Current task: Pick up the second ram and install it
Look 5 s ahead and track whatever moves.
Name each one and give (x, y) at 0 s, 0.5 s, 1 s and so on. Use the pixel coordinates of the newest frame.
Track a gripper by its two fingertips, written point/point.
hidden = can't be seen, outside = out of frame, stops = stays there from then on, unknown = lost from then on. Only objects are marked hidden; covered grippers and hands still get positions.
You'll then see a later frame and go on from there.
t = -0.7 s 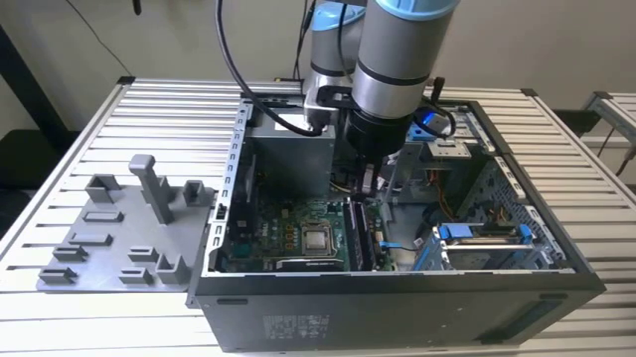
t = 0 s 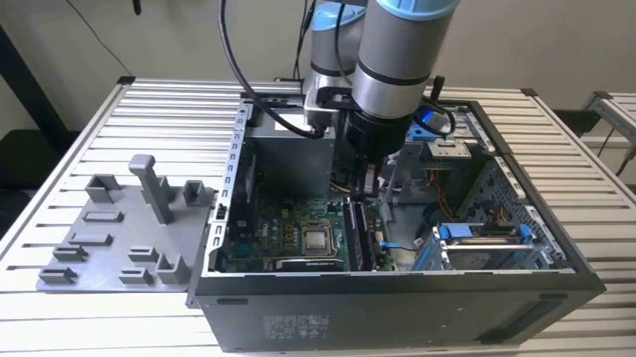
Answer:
gripper: (357, 197)/(357, 198) (357, 197)/(357, 198) (356, 197)/(356, 198) (356, 198)/(356, 198) (356, 198)/(356, 198) (356, 201)/(356, 202) (355, 205)/(355, 205) (354, 208)/(354, 209) (353, 212)/(354, 212) stops

